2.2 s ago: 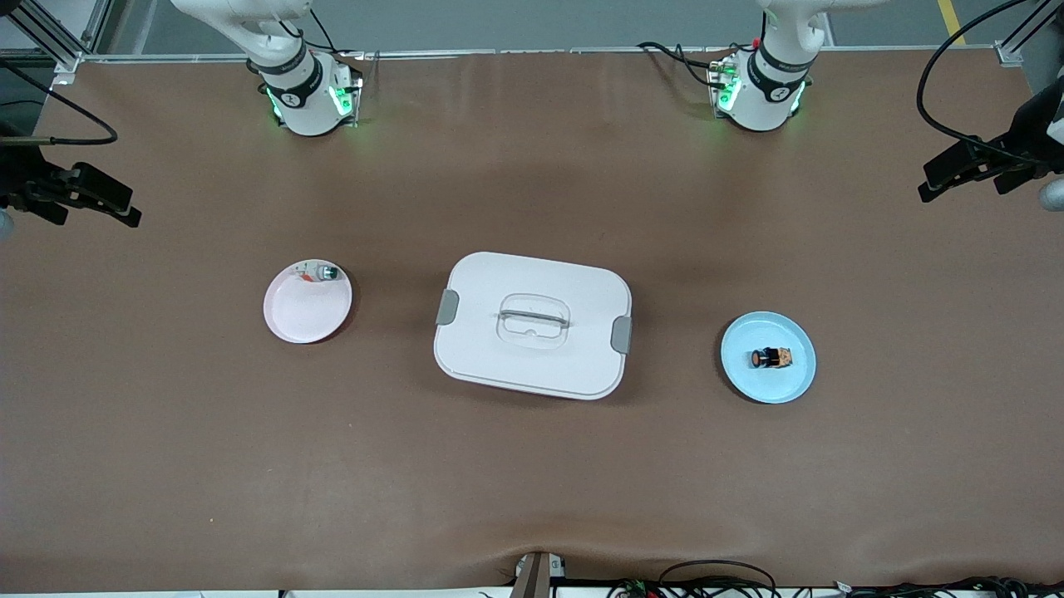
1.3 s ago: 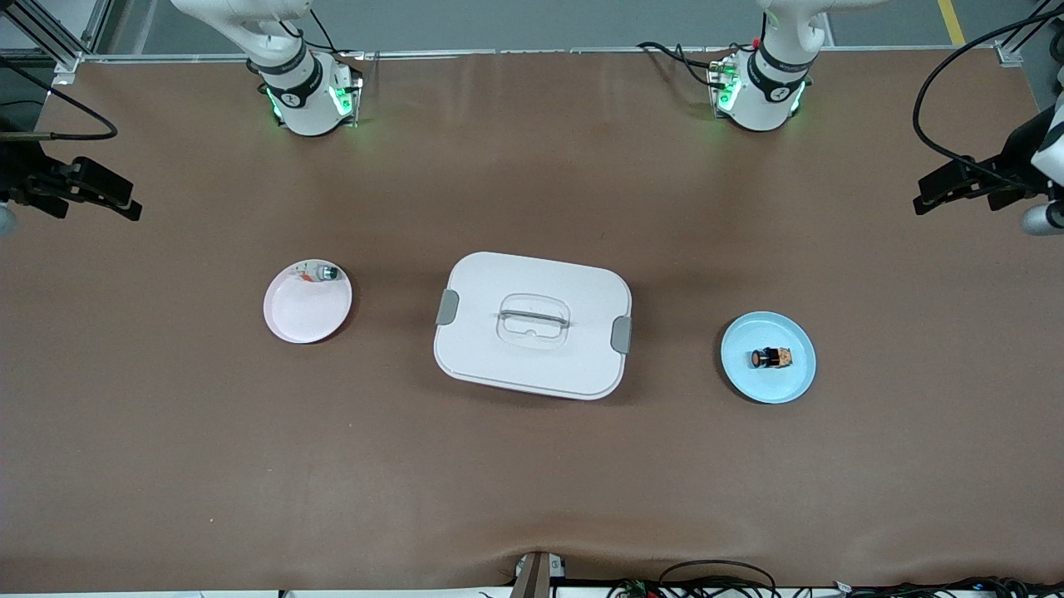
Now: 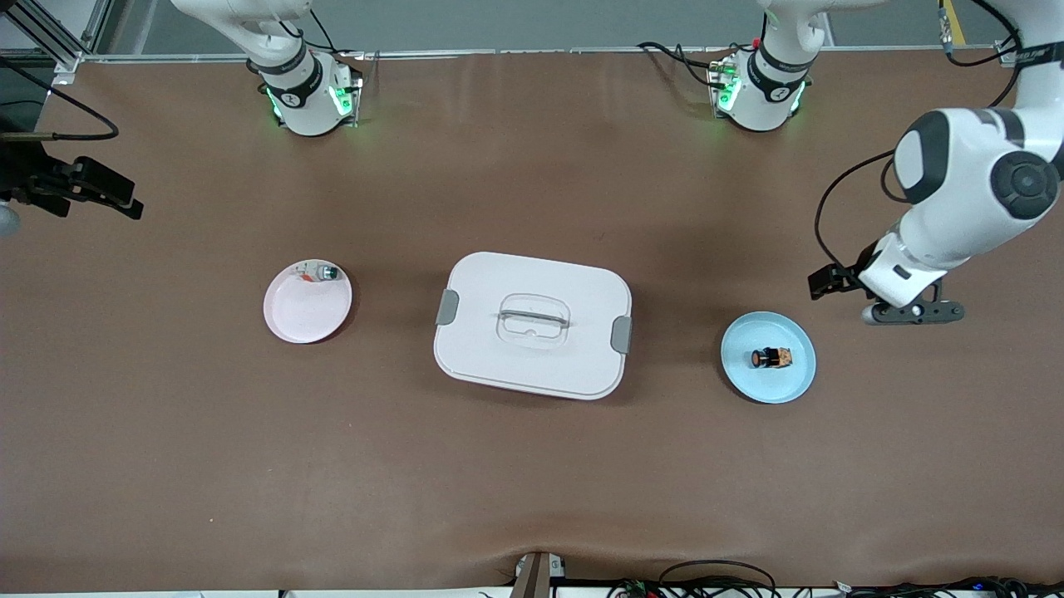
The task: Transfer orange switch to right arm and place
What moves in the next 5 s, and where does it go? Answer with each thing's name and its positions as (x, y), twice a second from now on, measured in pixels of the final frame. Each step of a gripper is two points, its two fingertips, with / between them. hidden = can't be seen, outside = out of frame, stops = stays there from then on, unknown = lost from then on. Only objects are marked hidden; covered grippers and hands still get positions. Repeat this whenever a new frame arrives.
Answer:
orange and black switch: (771, 357) (771, 357) (771, 357) (771, 357) (771, 357) (771, 357) (778, 356) (793, 353) (775, 332) (740, 300) (669, 262)
robot's left gripper: (814, 297)/(865, 295) (781, 328)/(827, 328) (772, 341)/(817, 341) (769, 352)/(814, 351) (755, 359)/(798, 358) (753, 359)/(795, 359) (757, 360)/(788, 359) (772, 362)/(805, 362) (777, 336)/(814, 334) (729, 311)/(766, 298) (649, 281)/(677, 254)

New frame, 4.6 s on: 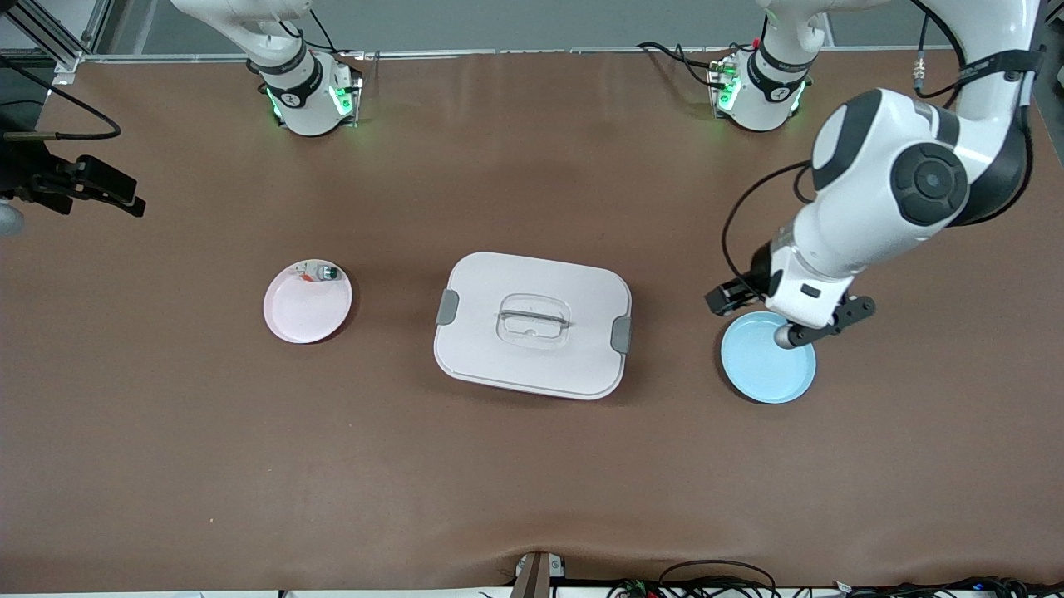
orange and black switch: (733, 294) (652, 254) (594, 232) (560, 222) (543, 219) (527, 218) stops
robot's left gripper: (711, 305)/(747, 290) (636, 274)/(662, 245) (580, 255)/(597, 217) (553, 247)/(566, 208) (535, 252)/(543, 212) (520, 248)/(528, 207) stops
robot's right gripper: (73, 208)/(140, 210) (72, 211)/(140, 213) (66, 223)/(134, 225) (137, 234)/(190, 229) (304, 225)/(337, 209) (421, 230)/(453, 213) (453, 222)/(483, 211) (476, 220)/(507, 207) (490, 232)/(523, 221) (496, 234)/(530, 221) (515, 237)/(540, 228)

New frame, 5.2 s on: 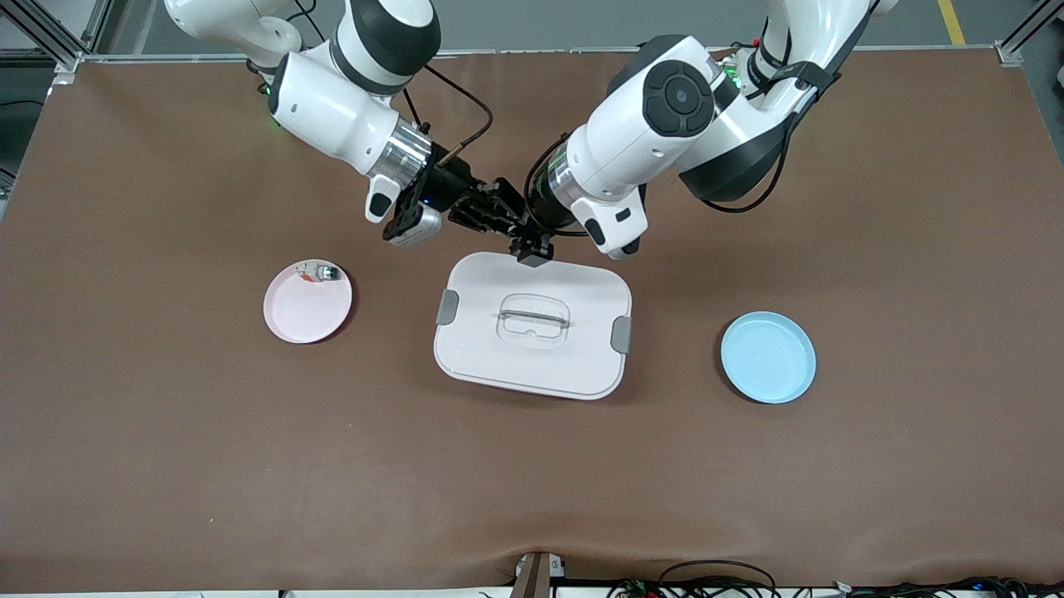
orange and black switch: (524, 224) (522, 232) (521, 239) (508, 254) (449, 275) (364, 293) (311, 310) (277, 324) (287, 329) (306, 318) (303, 307)
robot's left gripper: (516, 252)/(524, 212) (516, 252)/(524, 211) (524, 266)/(535, 213) (587, 291)/(613, 243) (719, 293)/(766, 255) (877, 285)/(938, 263) (930, 255)/(1006, 244) (968, 226)/(1047, 224) (957, 185)/(1032, 181) (944, 176)/(1017, 169) (936, 178)/(1008, 172)
robot's right gripper: (522, 237)/(539, 231) (525, 236)/(538, 232) (528, 240)/(541, 235) (514, 261)/(529, 250) (444, 282)/(459, 268) (349, 304)/(358, 286) (297, 326)/(302, 309) (267, 337)/(272, 322) (284, 341)/(288, 326) (305, 328)/(310, 313) (300, 315)/(305, 301)

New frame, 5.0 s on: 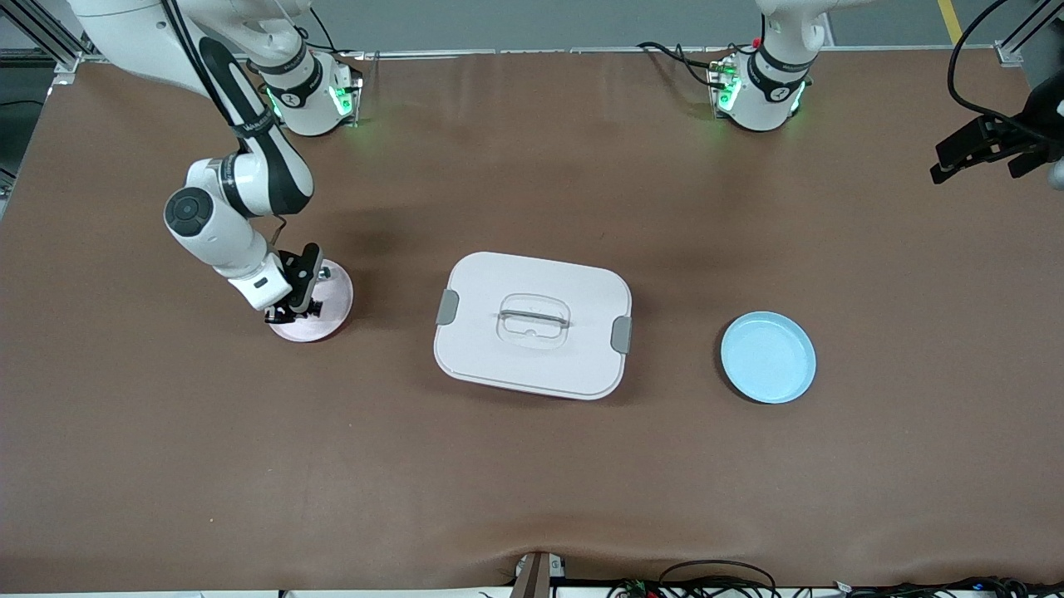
robot's left gripper: (937, 178)/(1009, 172) (925, 177)/(997, 173) (924, 176)/(997, 172) (923, 174)/(995, 170) (923, 174)/(995, 170) (922, 173)/(994, 168) (925, 170)/(998, 165) (921, 168)/(994, 165) (916, 185)/(991, 182) (913, 202)/(986, 201) (915, 204)/(989, 203)
robot's right gripper: (300, 316)/(305, 302) (308, 311)/(311, 296) (312, 310)/(315, 294) (303, 324)/(310, 284) (279, 310)/(294, 266) (232, 292)/(273, 253) (184, 276)/(243, 256) (72, 267)/(140, 256) (26, 257)/(96, 251) (51, 248)/(119, 239) (53, 248)/(120, 238)

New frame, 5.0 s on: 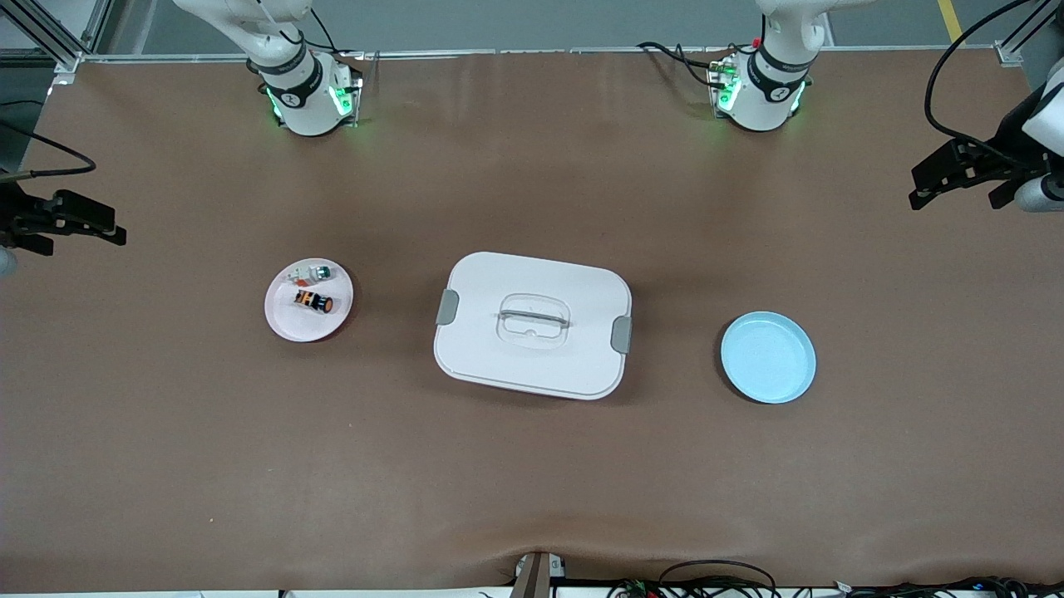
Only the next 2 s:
robot's right gripper: (54, 248)/(121, 238) (34, 224)/(104, 216) (46, 217)/(115, 209) (59, 210)/(128, 199) (58, 211)/(127, 201)

